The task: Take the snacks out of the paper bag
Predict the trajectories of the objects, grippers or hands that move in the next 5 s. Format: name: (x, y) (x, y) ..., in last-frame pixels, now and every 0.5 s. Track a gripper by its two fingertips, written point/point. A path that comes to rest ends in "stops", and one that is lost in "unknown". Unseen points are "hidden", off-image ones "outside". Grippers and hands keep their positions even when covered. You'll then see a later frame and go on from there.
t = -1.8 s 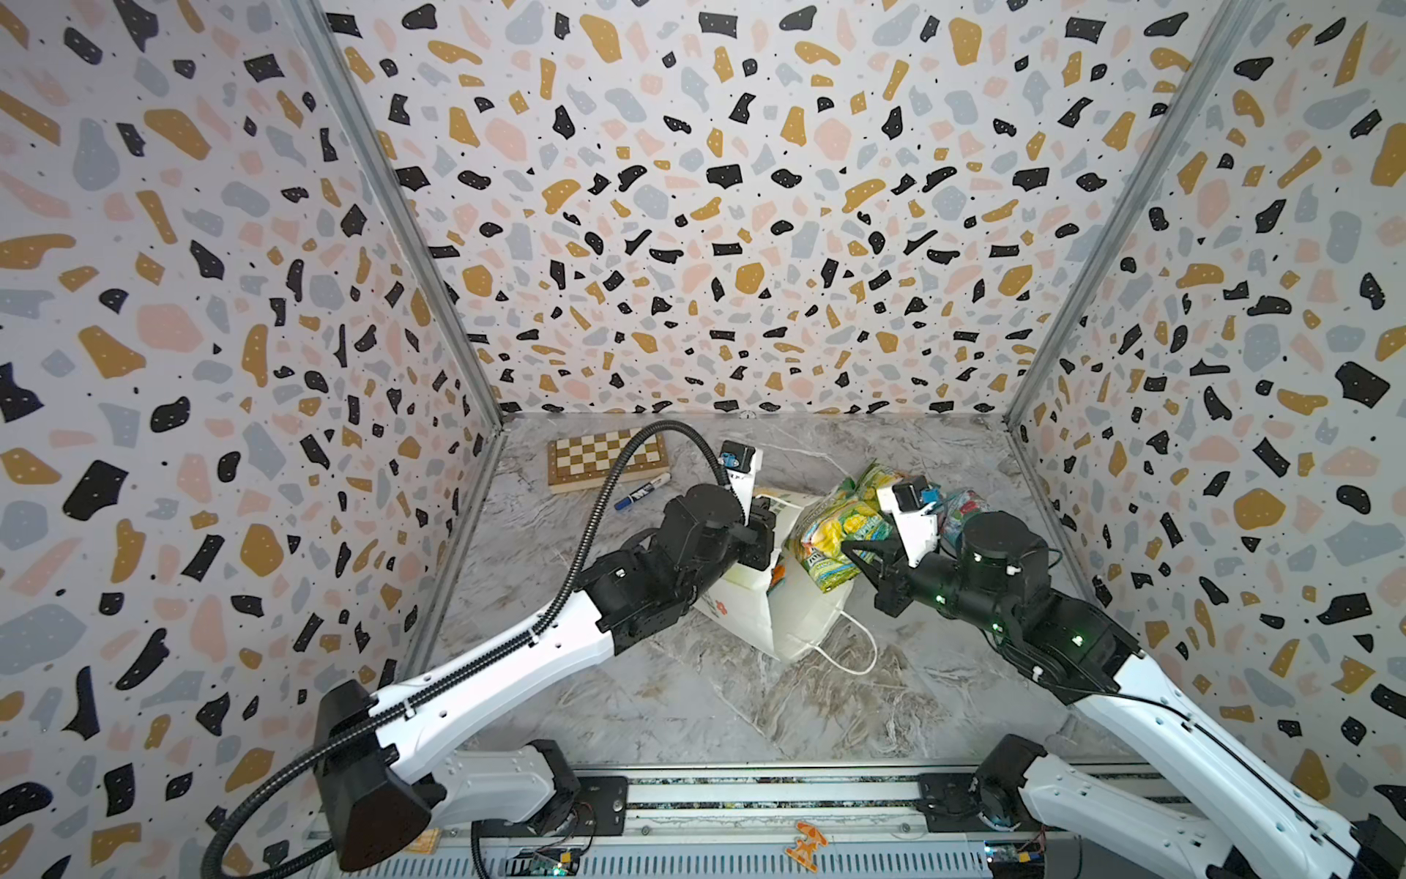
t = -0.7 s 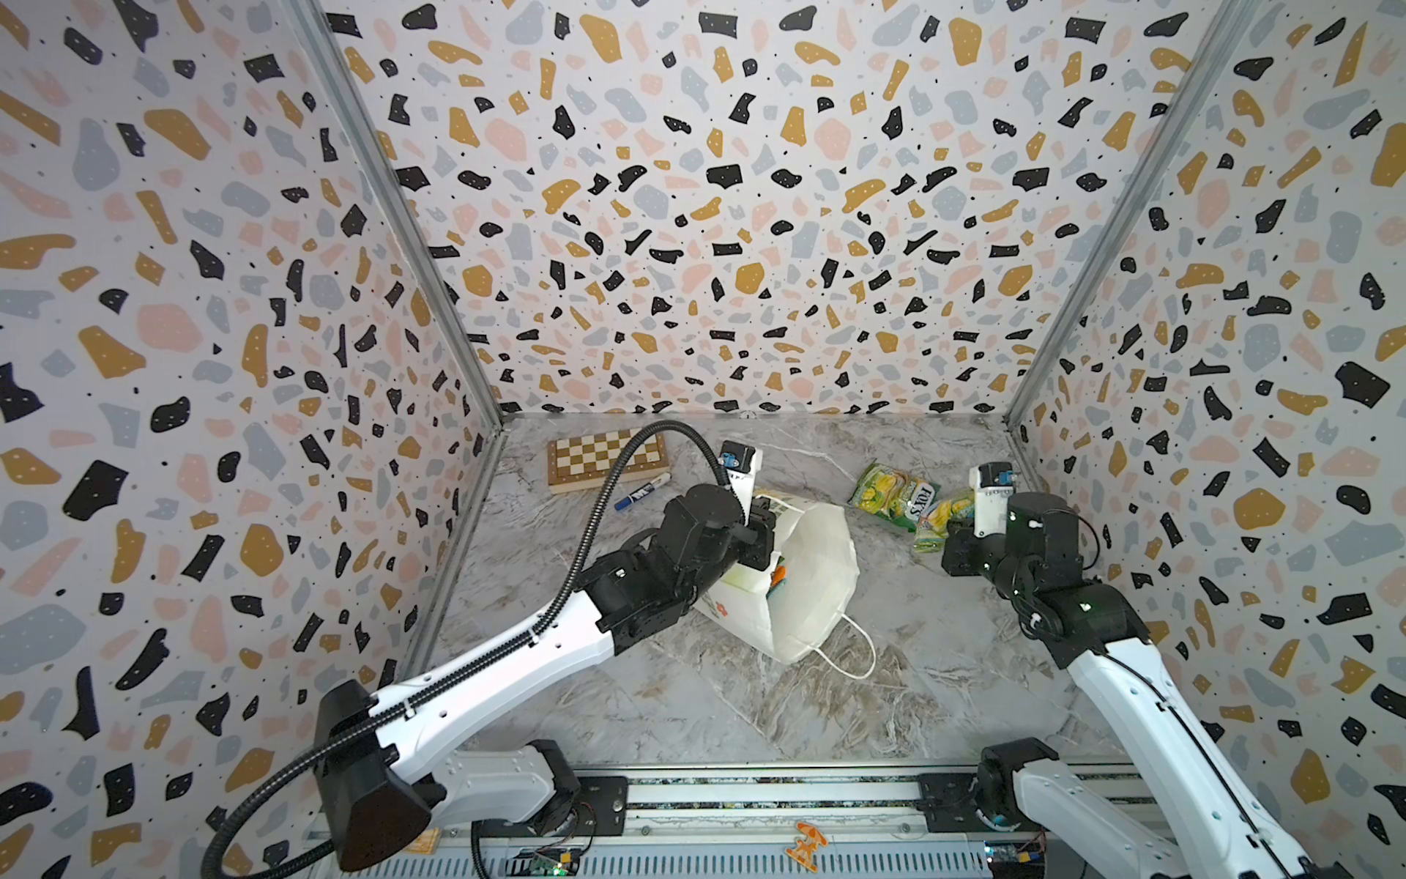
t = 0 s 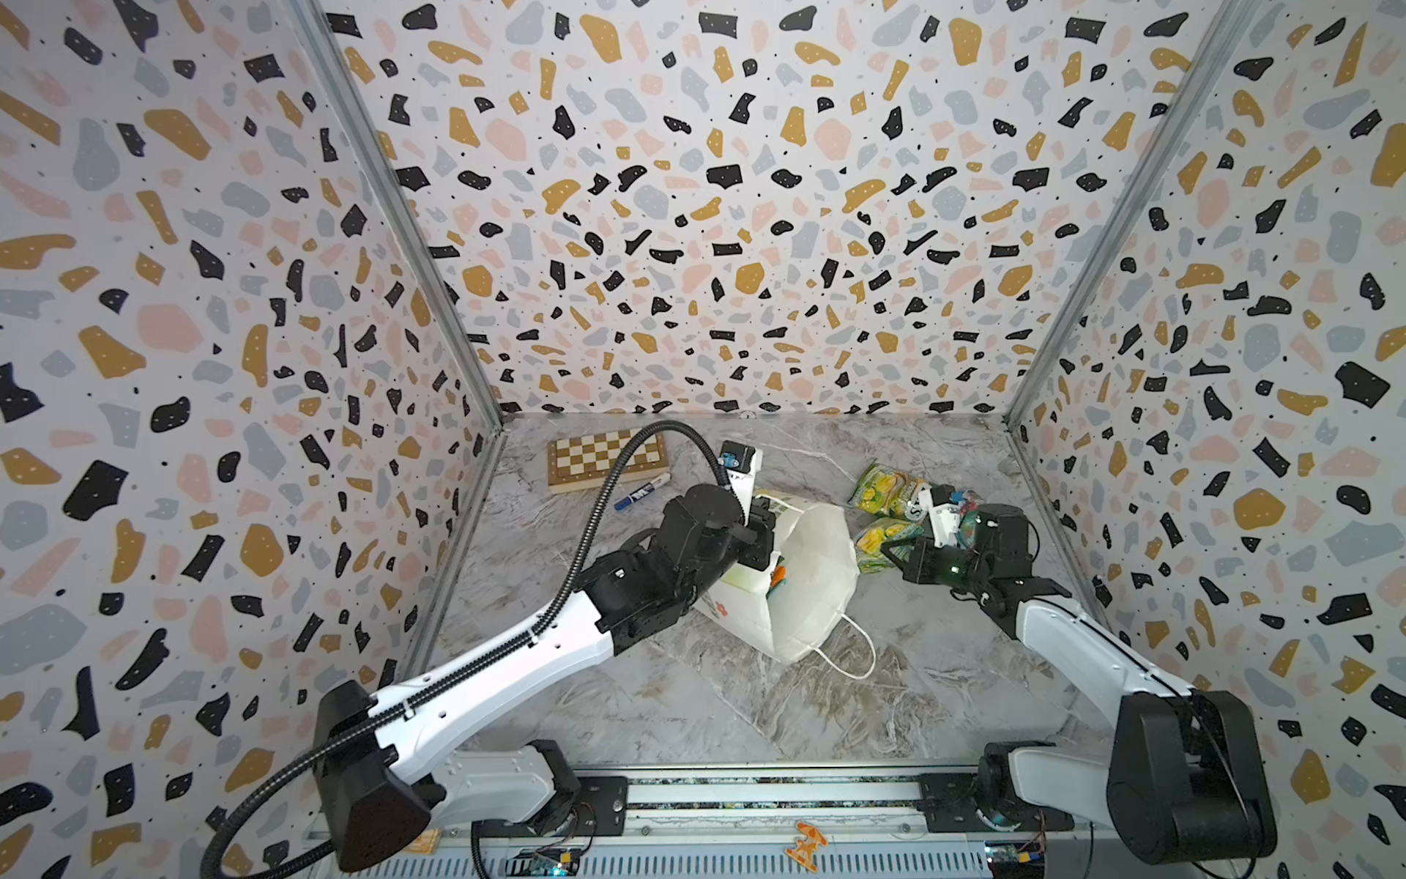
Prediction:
right gripper: (885, 545)/(883, 552) (874, 560)/(874, 567) (885, 560)/(884, 569) (890, 558)/(888, 575) (892, 543)/(894, 572) (876, 529)/(876, 560) (834, 554)/(813, 580) (797, 587)/(780, 620) (776, 585)/(769, 604) (769, 571)/(764, 591) (760, 563)/(758, 582)

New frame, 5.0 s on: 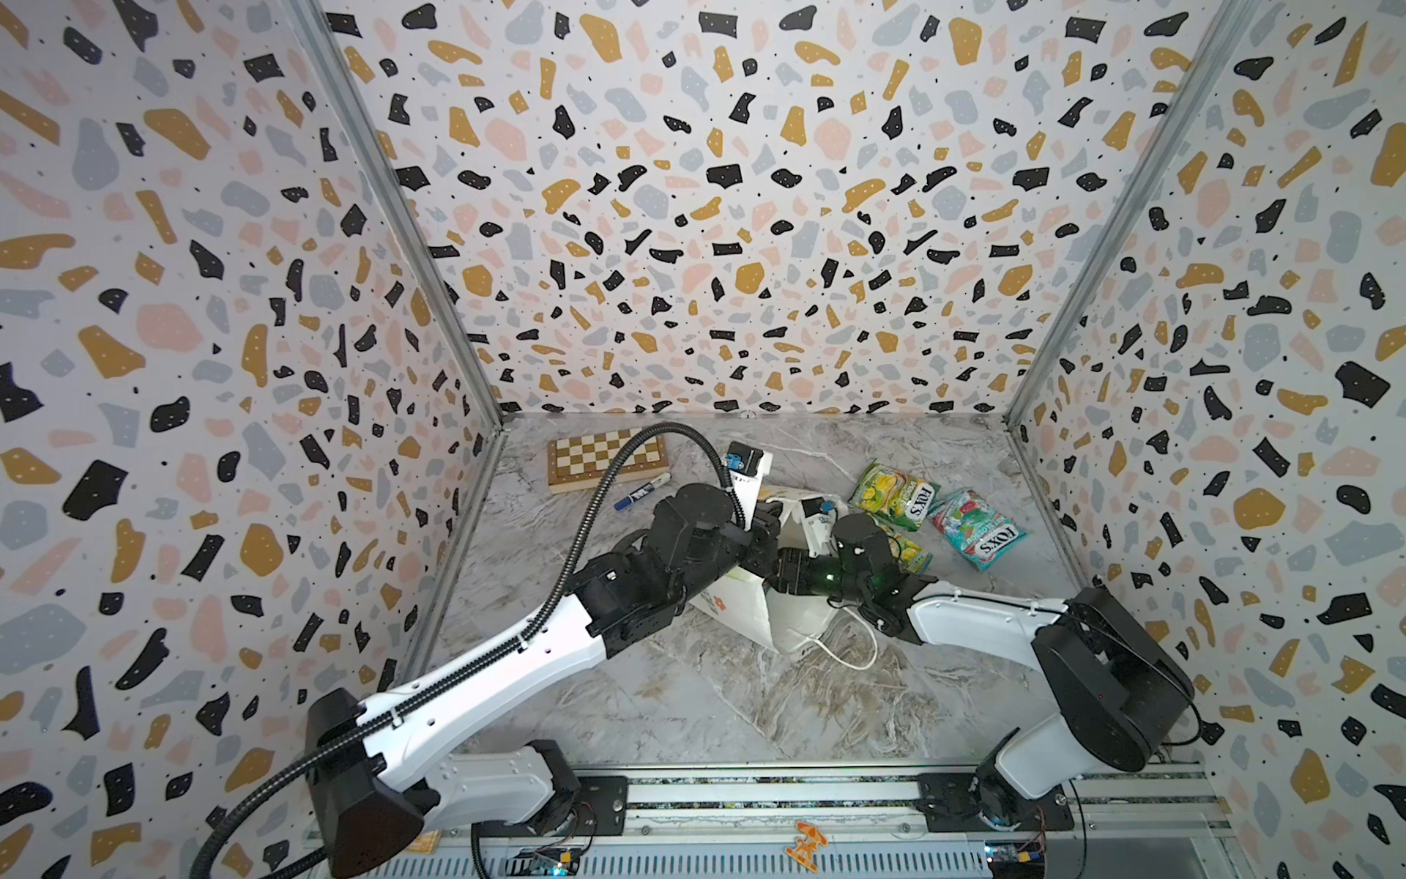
green Fox's candy packet: hidden hidden hidden hidden hidden (787, 589) (809, 574) (847, 554) (903, 533) (945, 550) (959, 576)
right gripper: (760, 563)/(758, 582) (760, 563)/(760, 582) (762, 568)/(762, 582) (760, 571)/(760, 579) (763, 570)/(763, 576) (780, 571)/(778, 578) (815, 564)/(813, 571) (857, 550)/(854, 557) (916, 536)/(911, 542) (952, 546)/(948, 552) (960, 571)/(956, 578)

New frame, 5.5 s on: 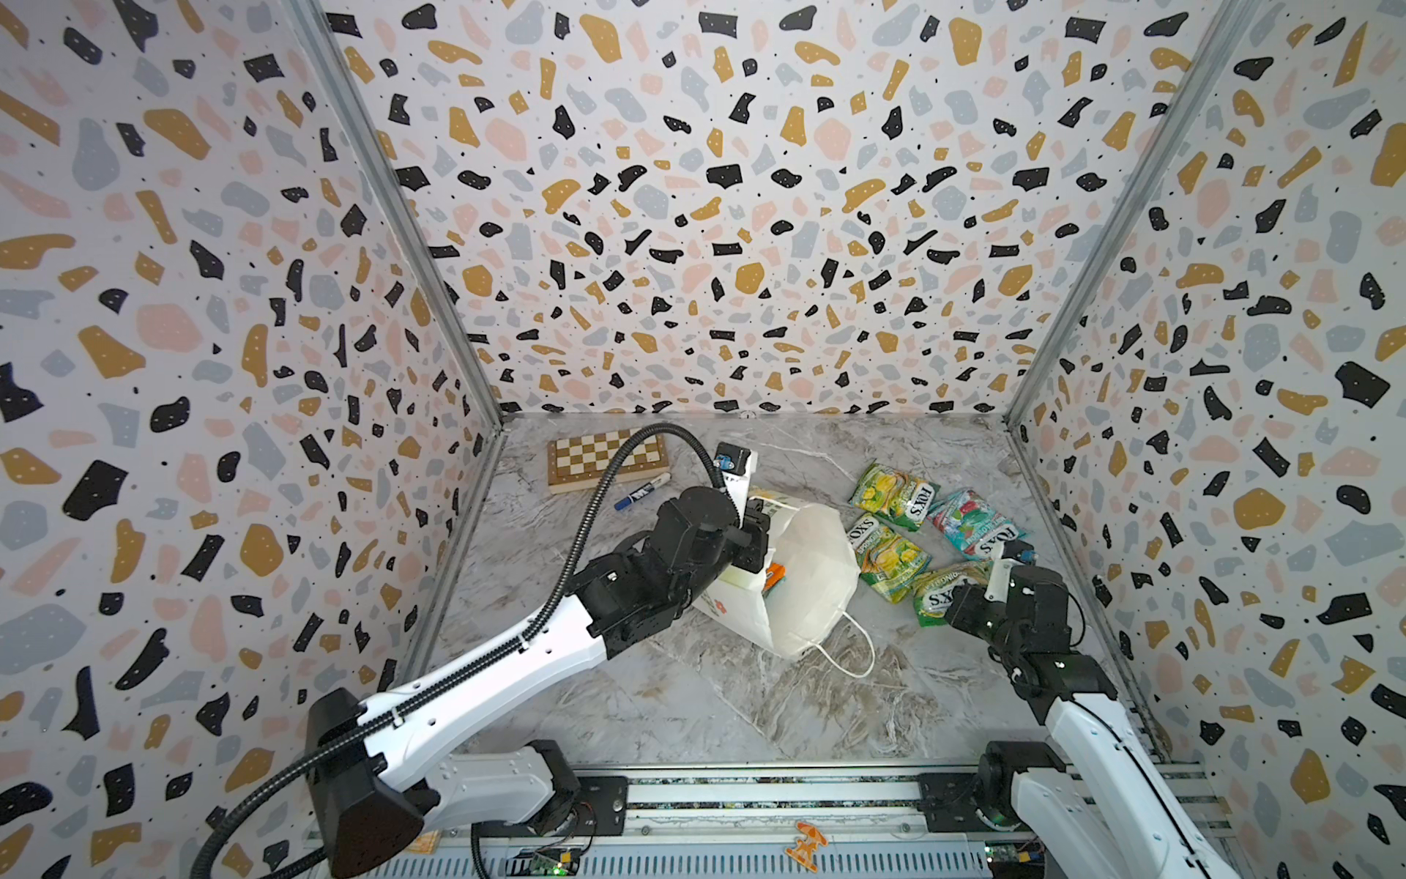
right gripper: (956, 591)/(953, 598) (954, 591)/(952, 600) (958, 582)/(953, 602) (971, 573)/(961, 598) (952, 552)/(933, 583) (876, 557)/(846, 584) (806, 585)/(787, 615) (779, 587)/(763, 608) (768, 583)/(762, 603) (758, 575)/(755, 595) (752, 571)/(751, 588)

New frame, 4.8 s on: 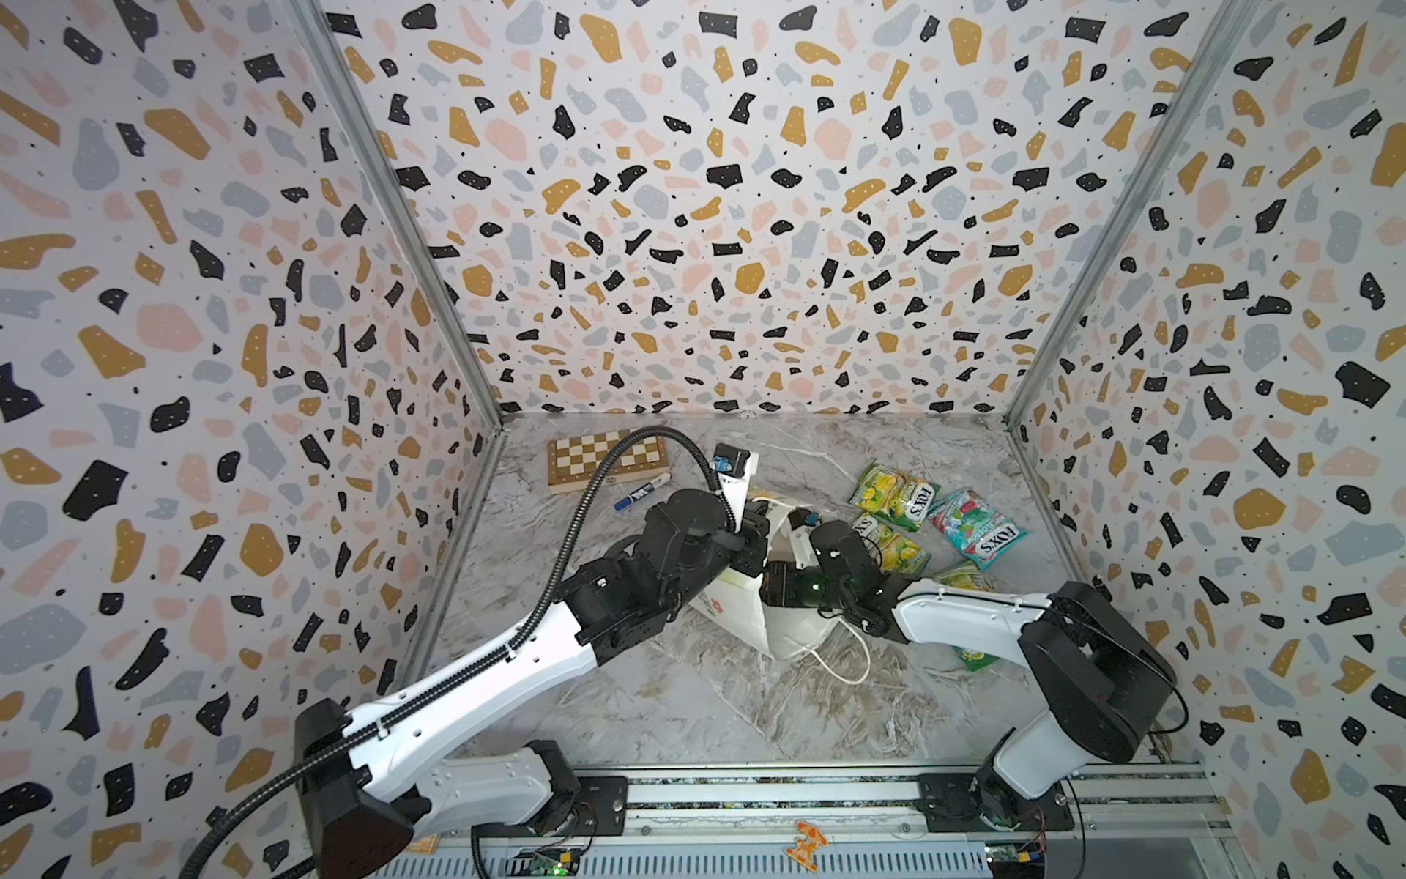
orange Fox's candy packet: hidden hidden hidden (763, 567) (779, 564) (812, 556) (871, 534) (911, 533) (885, 567) (859, 593) (850, 602)
right gripper: (753, 571)/(751, 591) (751, 571)/(751, 585) (752, 569)/(751, 575) (764, 552)/(762, 559) (786, 546)/(783, 553) (821, 538)/(819, 545) (886, 515)/(882, 521) (927, 513)/(922, 520) (892, 551)/(887, 558) (859, 574)/(857, 580) (850, 585)/(848, 591)

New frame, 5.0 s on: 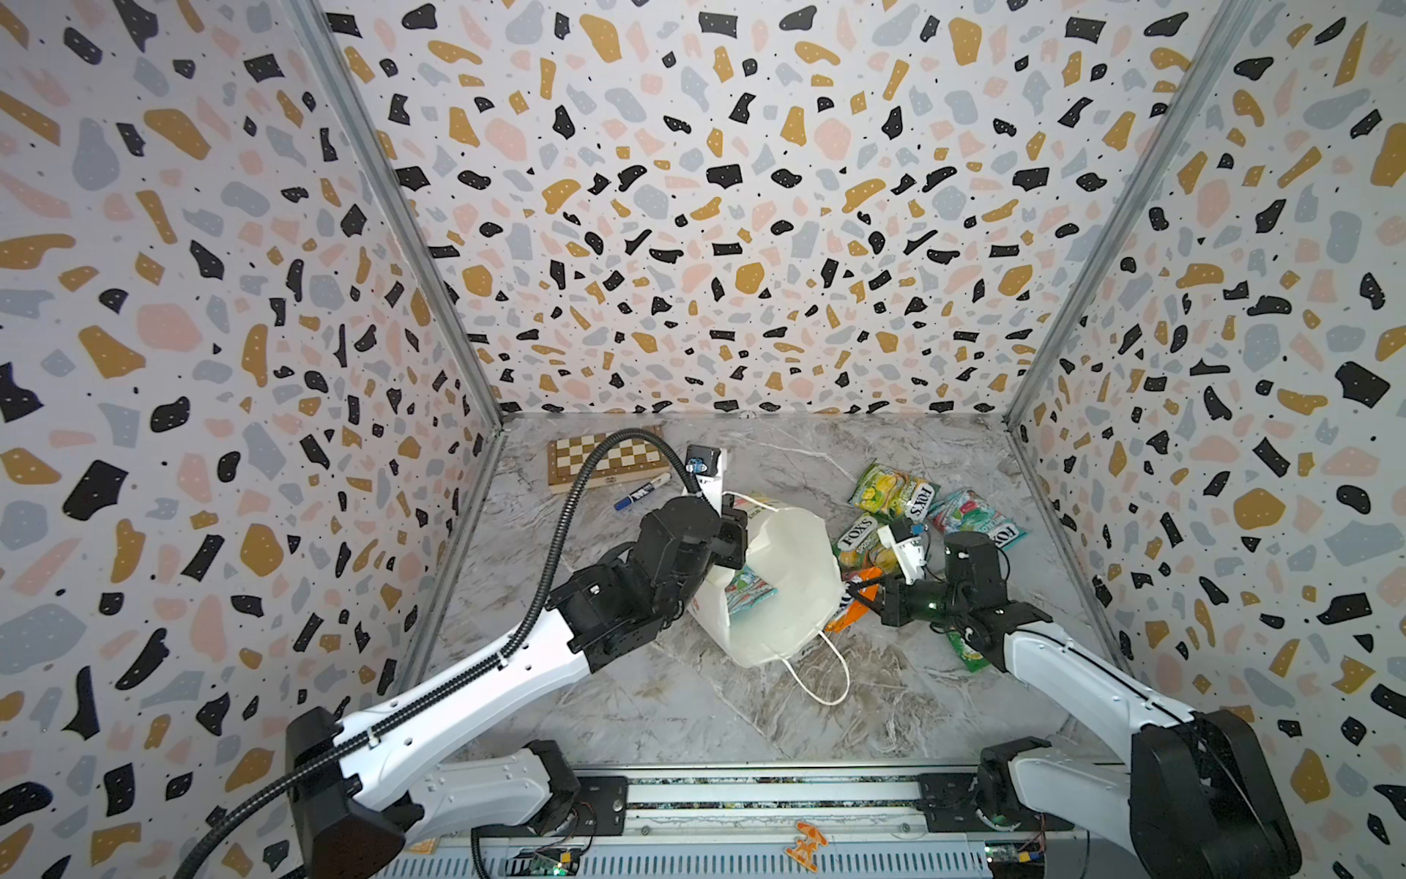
right gripper: (850, 585)/(848, 591) (859, 582)/(855, 598) (853, 574)/(845, 594) (846, 565)/(836, 590) (828, 567)/(813, 598) (780, 591)/(762, 624) (758, 596)/(749, 615) (751, 593)/(745, 613) (745, 588)/(741, 608) (739, 583)/(737, 603) (737, 580)/(736, 597)

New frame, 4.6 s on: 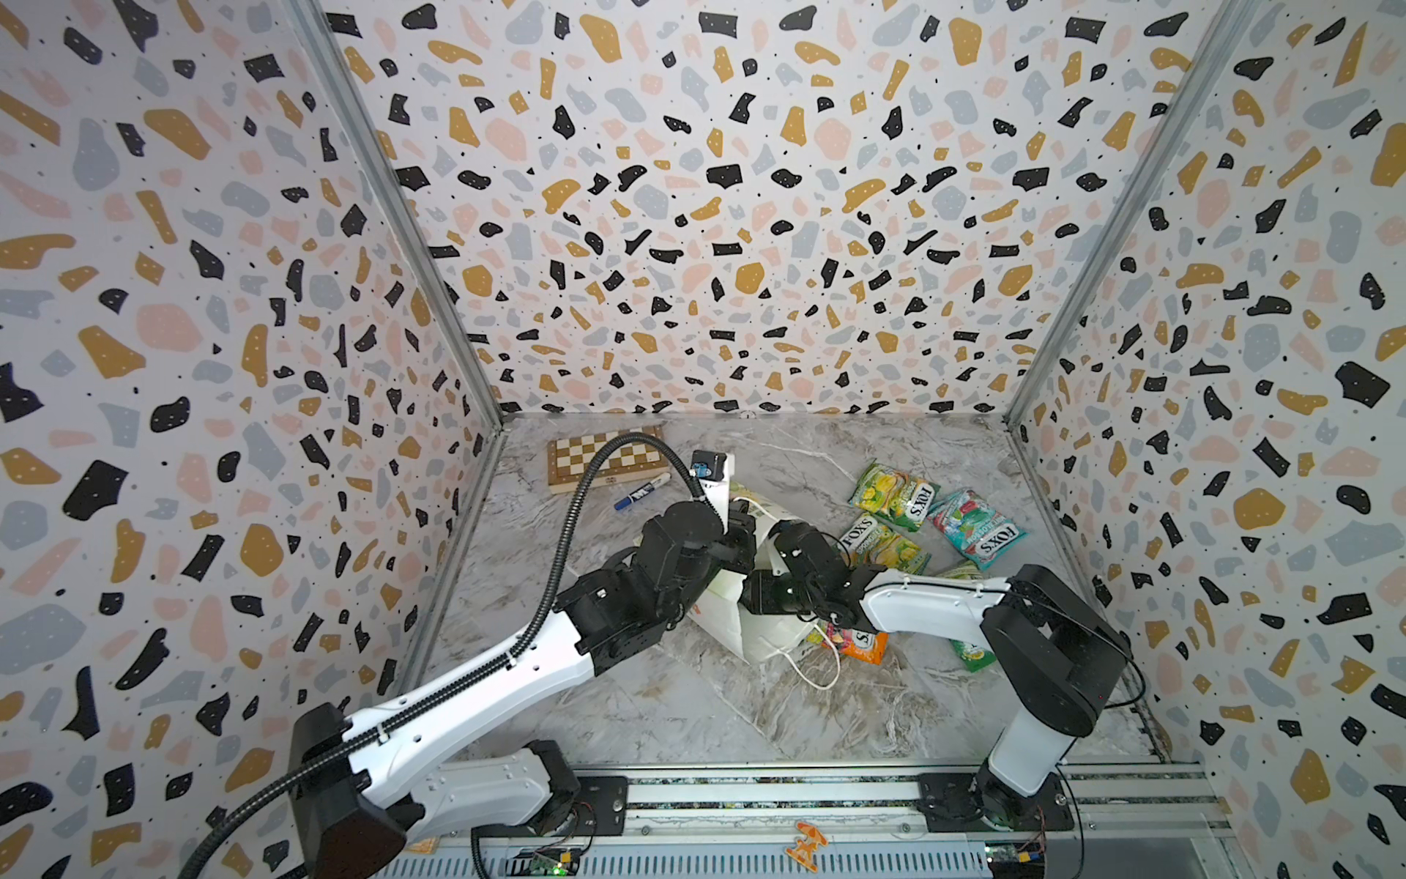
white paper bag: (762, 578) (761, 575) (760, 573) (758, 568) (754, 563) (752, 557) (752, 553) (754, 549) stops
teal candy packet: hidden hidden hidden hidden hidden (749, 560) (756, 552) (774, 541) (815, 524) (879, 519) (877, 545)
left gripper: (751, 519)/(745, 525) (751, 517)/(745, 524) (751, 514)/(745, 520) (751, 510)/(745, 517) (739, 506)/(732, 513) (729, 505)/(722, 512) (725, 505)/(718, 512) (722, 505)/(715, 512) (717, 505)/(711, 512) (712, 505)/(705, 512) (705, 507)/(699, 514)
right gripper: (738, 582)/(736, 602) (737, 579)/(736, 596) (738, 578)/(738, 588) (734, 578)/(734, 585) (734, 571)/(734, 578) (741, 559)/(739, 565) (755, 545)/(753, 552) (777, 534)/(775, 541) (825, 511)/(823, 518) (899, 486)/(894, 492) (886, 528)/(883, 535)

